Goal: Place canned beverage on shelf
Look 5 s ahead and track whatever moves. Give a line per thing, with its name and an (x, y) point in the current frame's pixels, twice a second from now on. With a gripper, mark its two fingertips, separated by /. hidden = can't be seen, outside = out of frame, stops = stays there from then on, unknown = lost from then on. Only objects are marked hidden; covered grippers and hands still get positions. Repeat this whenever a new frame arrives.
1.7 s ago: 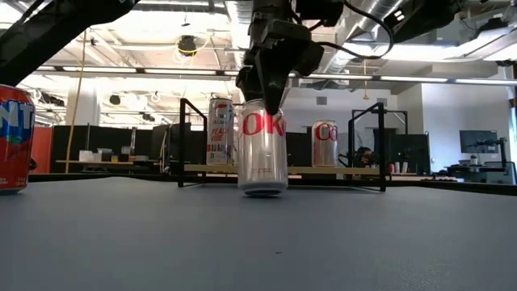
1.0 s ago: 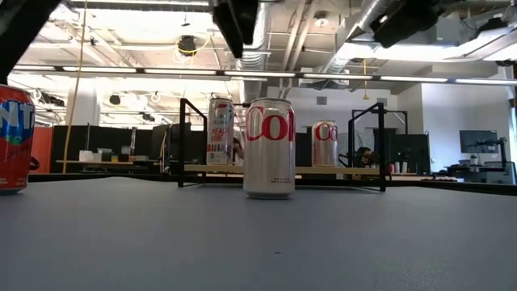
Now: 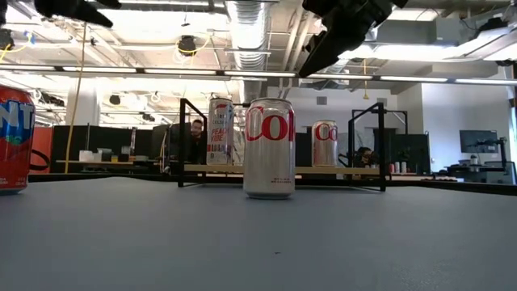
robot's left gripper: (119, 19)/(123, 3) outside (121, 37)/(123, 34) (120, 26)/(124, 19) (122, 55)/(121, 64) (115, 89)/(104, 116) (113, 98)/(91, 124) (100, 103)/(59, 124) (115, 90)/(96, 110) (116, 85)/(107, 107) (115, 88)/(106, 111)
robot's right gripper: (310, 63)/(301, 73) (298, 64)/(285, 78) (285, 68)/(271, 79) (286, 70)/(271, 84) (285, 80)/(267, 92) (287, 74)/(267, 88) (294, 71)/(270, 86) (309, 72)/(280, 90) (309, 72)/(280, 89) (306, 67)/(278, 86) (289, 64)/(267, 83)

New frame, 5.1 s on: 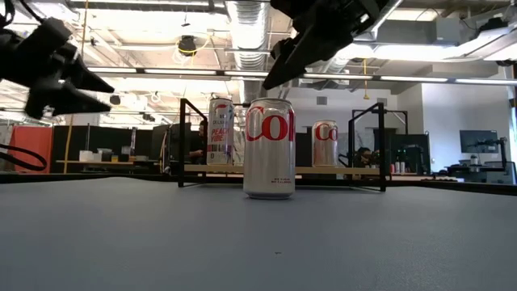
robot's left gripper: (115, 83)/(112, 103) (125, 25)/(108, 11) outside outside (132, 35)/(131, 3) (65, 68)/(72, 69) (68, 82)/(62, 84) (74, 82)/(67, 85) stops
robot's right gripper: (288, 65)/(266, 84) (291, 69)/(269, 87) (294, 71)/(271, 89) (296, 72)/(273, 90) (304, 75)/(280, 94) (309, 74)/(284, 94) (295, 74)/(273, 90) (277, 89)/(259, 100) (277, 89)/(260, 100) (275, 100)/(261, 107) (277, 109)/(263, 115)

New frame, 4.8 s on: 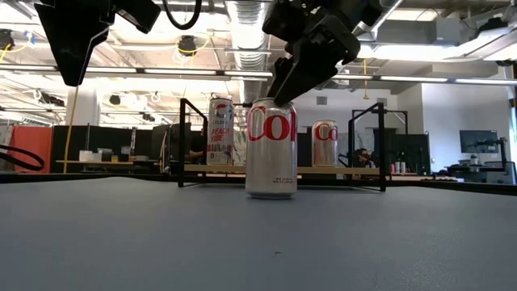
silver Diet Coke can: (271, 149) (271, 149) (278, 145) (296, 132) (316, 117) (329, 137) (325, 139) stops
robot's left gripper: (76, 83)/(70, 86) (76, 83)/(71, 86) (78, 83)/(73, 86) (78, 83)/(73, 87) (79, 84)/(73, 87) (82, 85)/(76, 87) stops
robot's right gripper: (278, 103)/(264, 110) (279, 118)/(265, 123) (279, 119)/(266, 123) (298, 85)/(283, 92) (316, 92)/(310, 97) (328, 110)/(324, 114) (323, 121)/(319, 125) (324, 122)/(322, 126) (319, 115)/(318, 119) (307, 98)/(307, 102) (305, 99)/(305, 99)

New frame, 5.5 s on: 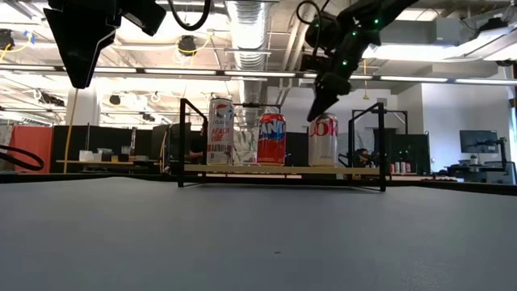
robot's left gripper: (86, 86)/(80, 89) (86, 86)/(80, 88) (86, 86)/(80, 88) (86, 86)/(81, 89) (87, 87)/(81, 89) (72, 86)/(68, 87) outside outside outside outside outside
robot's right gripper: (308, 120)/(308, 120) (318, 124)/(318, 124) (304, 115)/(304, 115) (308, 118)/(308, 118) (311, 120)/(311, 120) (307, 90)/(307, 90) (332, 77)/(332, 77) (342, 71)/(342, 71) (358, 59)/(358, 59) (367, 56)/(367, 56) (366, 57)/(366, 57)

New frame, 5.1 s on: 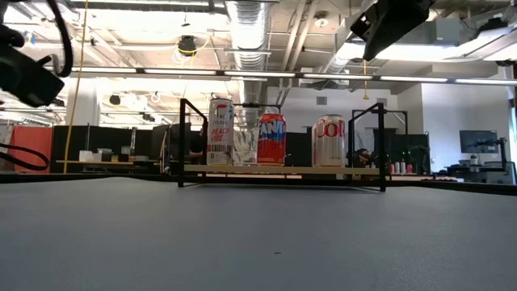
red Fanta can: hidden (95, 87) (234, 0) hidden hidden (251, 9) (252, 19) (256, 8) (260, 0) (260, 0) hidden
robot's left gripper: outside (173, 99)/(194, 80) outside outside outside (244, 15)/outside (249, 32)/(257, 4) (256, 19)/outside (259, 8)/outside stops
robot's right gripper: (366, 57)/(366, 57) (345, 95)/(345, 95) (303, 18)/(303, 18) outside (304, 25)/(305, 4) (303, 11)/outside (295, 22)/outside (279, 31)/outside (281, 6)/outside stops

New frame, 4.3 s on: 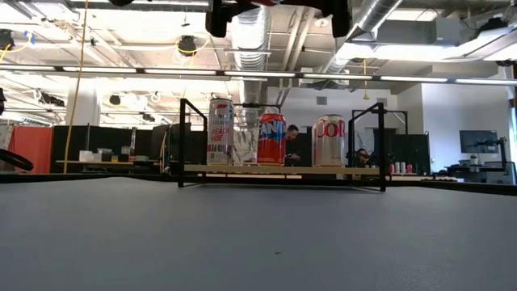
robot's left gripper: (258, 1)/outside (258, 6)/outside (259, 1)/outside outside (269, 1)/outside outside outside (284, 5)/outside (287, 25)/outside (289, 41)/outside (277, 12)/outside
robot's right gripper: outside (282, 1)/outside (279, 10)/outside outside outside outside outside outside (267, 11)/outside (260, 30)/outside (262, 25)/outside

